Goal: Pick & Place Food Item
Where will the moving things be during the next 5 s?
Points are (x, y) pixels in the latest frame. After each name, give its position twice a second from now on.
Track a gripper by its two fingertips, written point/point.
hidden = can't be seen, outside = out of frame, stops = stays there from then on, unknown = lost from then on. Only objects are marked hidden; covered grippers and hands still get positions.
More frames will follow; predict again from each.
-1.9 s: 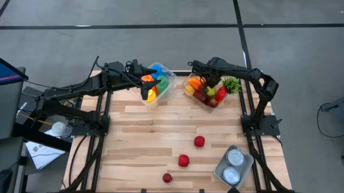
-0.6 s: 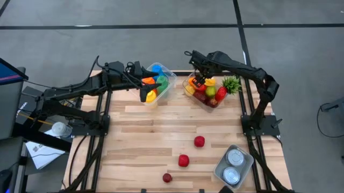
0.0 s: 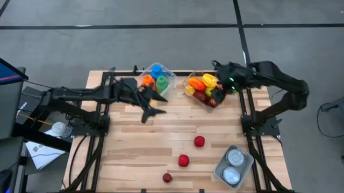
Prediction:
red apple: (184, 160) (184, 160) (184, 160) (178, 152) (169, 137) (160, 123) (162, 100) (164, 77) (189, 83) (200, 88) (199, 89)
robot's left gripper: (167, 101)/(165, 110) (184, 138)/(180, 147) (187, 157)/(185, 168) (188, 156)/(186, 168) (185, 154)/(185, 164) (171, 122)/(170, 131) (126, 91)/(113, 100) (169, 73)/(167, 78) (195, 79)/(198, 86) (203, 83)/(206, 92) (200, 84)/(204, 92)
robot's right gripper: (209, 90)/(216, 82) (213, 114)/(217, 104) (209, 132)/(213, 121) (207, 141)/(211, 130) (210, 139)/(215, 130) (208, 137)/(213, 128) (195, 129)/(199, 119) (191, 108)/(193, 95) (201, 97)/(204, 86) (195, 100)/(199, 90) (195, 100)/(199, 90)

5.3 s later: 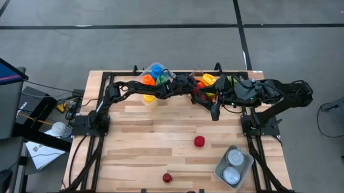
red apple: (199, 142) (199, 142) (199, 142) (199, 142) (199, 142) (204, 146) (204, 144) (205, 130) (213, 109) (212, 97) (212, 93)
robot's left gripper: (200, 82)/(205, 92) (191, 77)/(194, 90) (129, 57)/(133, 72) (91, 67)/(89, 80) (94, 78)/(89, 90) (95, 77)/(91, 89) (105, 79)/(103, 92) (112, 80)/(110, 92) (112, 77)/(110, 89) stops
robot's right gripper: (195, 101)/(199, 90) (198, 103)/(202, 93) (198, 120)/(201, 110) (193, 140)/(195, 130) (193, 145)/(196, 133) (198, 150)/(201, 139) (199, 150)/(201, 142) (199, 136)/(196, 129) (209, 93)/(214, 88) (210, 82)/(217, 79) (204, 90)/(213, 84)

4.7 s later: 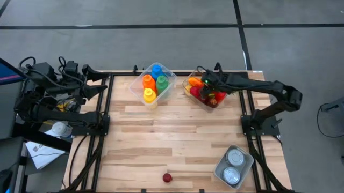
dark red plum: (167, 177) (167, 177) (167, 177) (167, 177) (167, 176) (168, 169) (170, 167) (171, 167) (174, 168) stops
robot's left gripper: (112, 75)/(111, 86) (119, 85)/(118, 95) (146, 141)/(141, 153) (162, 159)/(157, 172) (174, 172)/(169, 186) (171, 167)/(170, 179) (174, 163)/(174, 169) (172, 165)/(171, 173) (173, 160)/(172, 174) (175, 159)/(175, 172) (174, 159)/(174, 171)
robot's right gripper: (206, 86)/(214, 82) (202, 92)/(212, 84) (201, 100)/(211, 92) (196, 115)/(204, 107) (197, 123)/(204, 113) (199, 129)/(204, 118) (198, 131)/(203, 119) (198, 136)/(202, 123) (199, 139)/(203, 126) (192, 157)/(194, 142) (178, 174)/(178, 158)

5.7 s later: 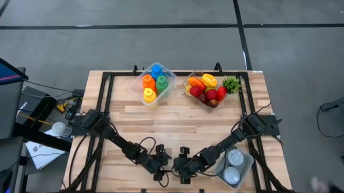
dark red plum: (178, 168) (188, 137) (198, 106) (204, 88) stops
robot's left gripper: (172, 159)/(171, 171) (162, 141)/(164, 154) (144, 117)/(144, 129) (139, 116)/(137, 127) (135, 111)/(131, 122) (99, 78)/(87, 87) (105, 102)/(92, 112) (115, 121)/(101, 130) (108, 119)/(94, 128) (119, 125)/(108, 136) (127, 131)/(117, 142)
robot's right gripper: (175, 171)/(176, 163) (177, 154)/(178, 146) (191, 99)/(196, 93) (201, 87)/(207, 83) (201, 83)/(209, 77) (216, 82)/(221, 77) (212, 109)/(212, 109) (214, 117)/(214, 117) (233, 106)/(233, 106) (219, 119)/(219, 119) (216, 120)/(216, 120)

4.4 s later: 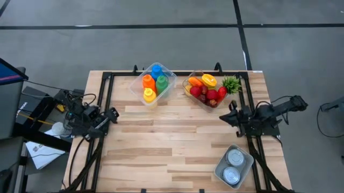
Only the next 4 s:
robot's left gripper: (116, 124)/(105, 134) (127, 131)/(118, 142) stops

